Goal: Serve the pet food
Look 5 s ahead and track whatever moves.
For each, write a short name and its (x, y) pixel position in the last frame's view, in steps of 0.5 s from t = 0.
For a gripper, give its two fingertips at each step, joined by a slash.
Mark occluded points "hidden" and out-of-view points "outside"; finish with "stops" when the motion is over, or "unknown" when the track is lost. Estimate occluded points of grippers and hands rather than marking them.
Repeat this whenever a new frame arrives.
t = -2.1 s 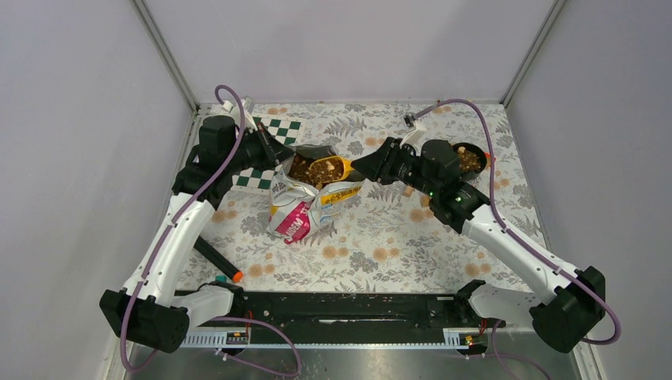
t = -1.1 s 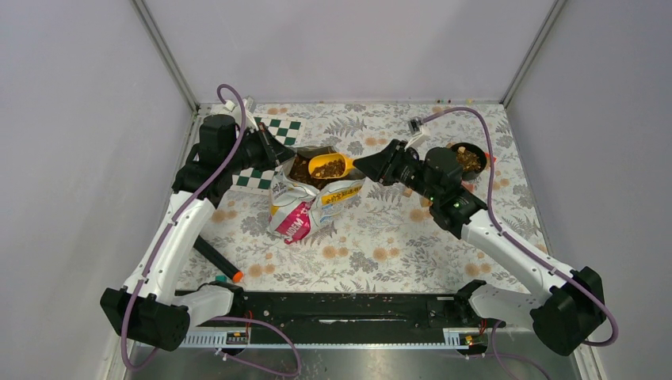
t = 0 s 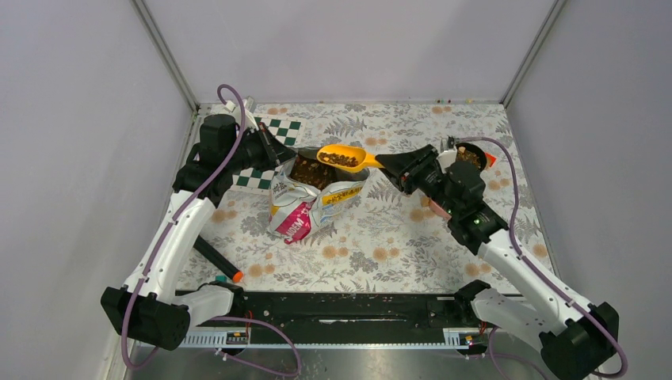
yellow plastic scoop: (352, 160) (382, 149) (418, 156) (454, 171) (463, 190) (466, 194) (464, 189) (447, 187) (410, 222) (395, 241) (403, 234)
robot's right gripper: (377, 156)/(378, 161) (402, 154)/(402, 158) (446, 160)/(446, 165) (469, 178)/(470, 183) (473, 192)/(476, 198) (471, 189)/(475, 194) (477, 183)/(482, 188) (467, 182)/(473, 187) (411, 220)/(414, 223) (414, 230)/(427, 242) (438, 207)/(461, 221)

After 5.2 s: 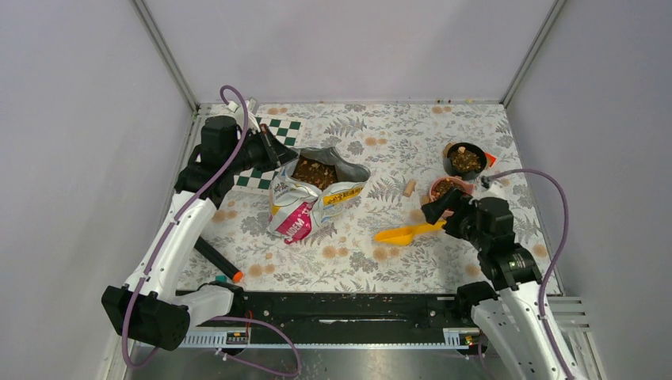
robot's left gripper: (297, 154)/(297, 154) (295, 154)/(295, 154) (293, 152)/(294, 152) (295, 149)/(298, 148) (305, 148)/(315, 145) (317, 150)/(332, 149) (325, 151)/(329, 151) (317, 139)/(318, 139) (287, 155)/(288, 155) (284, 158)/(284, 158) (276, 154)/(285, 151)
robot's right gripper: (423, 206)/(446, 217) (343, 208)/(364, 199) (304, 192)/(320, 181) (310, 199)/(310, 199) (306, 206)/(306, 206) (304, 206)/(304, 206) (312, 205)/(312, 205) (346, 180)/(346, 180) (351, 158)/(362, 146) (328, 207)/(349, 184) (325, 181)/(327, 179)

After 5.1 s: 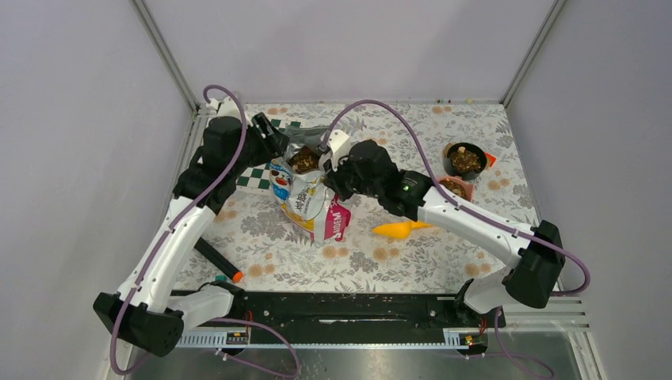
printed pet food bag: (311, 185) (312, 186) (312, 186) (316, 182) (324, 179) (331, 177) (335, 176) stops
robot's left gripper: (271, 144)/(288, 138) (283, 130)/(302, 127) (277, 139)/(300, 137) (285, 135)/(285, 135) (279, 146)/(280, 146) (270, 118)/(292, 116) (265, 124)/(286, 133) (274, 127)/(287, 145) (299, 126)/(308, 144) (307, 126)/(314, 144) (315, 135)/(315, 136)
robot's right gripper: (324, 182)/(324, 182) (326, 184)/(326, 184) (326, 184)/(326, 184) (335, 178)/(335, 178) (358, 156)/(358, 156) (361, 171)/(380, 144) (366, 165)/(381, 149) (364, 162)/(371, 154) (362, 169)/(370, 159) (362, 170)/(368, 162) (365, 165)/(365, 165)

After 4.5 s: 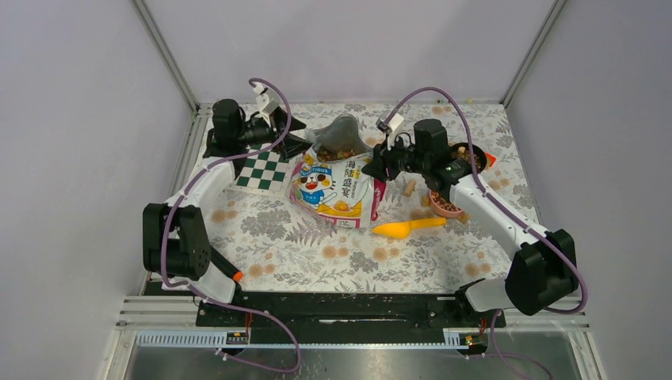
printed pet food bag: (335, 176) (337, 176) (344, 176) (344, 180) (343, 184) (343, 187) (351, 177) stops
robot's left gripper: (307, 126)/(315, 144) (315, 135)/(315, 136) (299, 143)/(299, 144) (288, 153)/(288, 153) (289, 152)/(289, 153) (281, 158)/(281, 159) (263, 130)/(283, 147) (295, 116)/(312, 143) (316, 114)/(325, 142) (322, 122)/(327, 142) (323, 135)/(323, 135)
robot's right gripper: (362, 169)/(368, 163) (366, 165)/(366, 165) (382, 159)/(382, 159) (385, 157)/(385, 157) (386, 157)/(386, 157) (386, 157)/(386, 157) (391, 150)/(407, 130) (387, 157)/(402, 134) (384, 154)/(395, 133) (377, 151)/(379, 145) (379, 146)/(379, 146)

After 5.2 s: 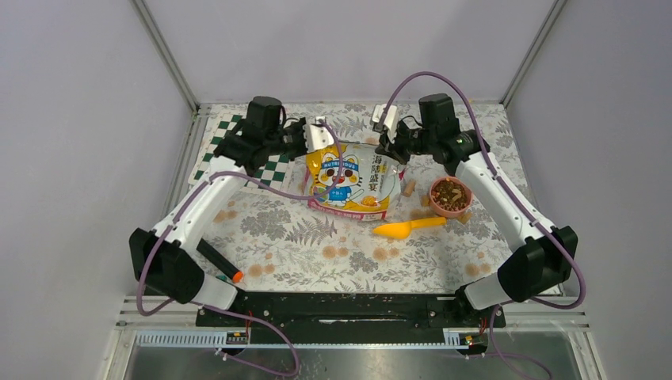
robot's left gripper: (318, 140)/(319, 140) (311, 152)/(311, 153) (308, 160)/(309, 161) (292, 128)/(304, 147) (294, 142)/(302, 155) (296, 142)/(301, 151) (298, 150)/(299, 151) (298, 148)/(301, 155) (305, 148)/(306, 152) (305, 150)/(306, 151) (312, 148)/(313, 152)
robot's right gripper: (377, 150)/(377, 150) (371, 153)/(371, 153) (368, 162)/(368, 162) (374, 154)/(384, 134) (377, 147)/(389, 131) (381, 155)/(388, 142) (385, 151)/(385, 151) (383, 149)/(386, 139) (375, 151)/(376, 148) (376, 149)/(376, 148) (371, 152)/(371, 150)

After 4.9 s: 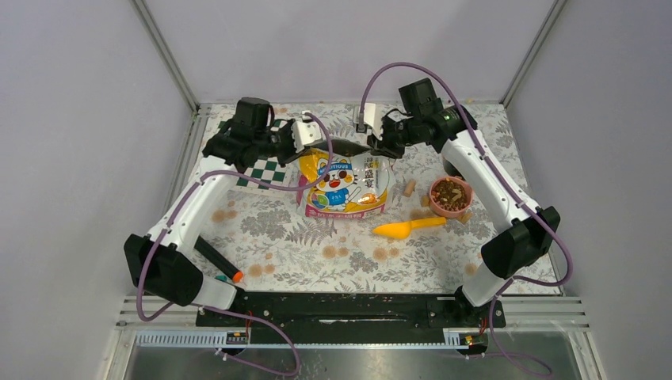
robot's left gripper: (311, 148)/(312, 152) (313, 148)/(314, 151) (319, 147)/(319, 148) (321, 142)/(323, 148) (325, 145)/(325, 147) (331, 143)/(332, 144) (332, 141)/(333, 146) (329, 143)/(331, 149) (306, 139)/(309, 146) (300, 142)/(304, 151) (302, 148)/(304, 154)
robot's right gripper: (371, 154)/(371, 150) (370, 151)/(371, 147) (364, 149)/(364, 148) (361, 150)/(361, 145) (356, 148)/(356, 148) (349, 148)/(349, 148) (345, 149)/(345, 146) (340, 148)/(341, 146) (335, 144)/(335, 144) (326, 149)/(327, 147) (324, 152)/(325, 145)

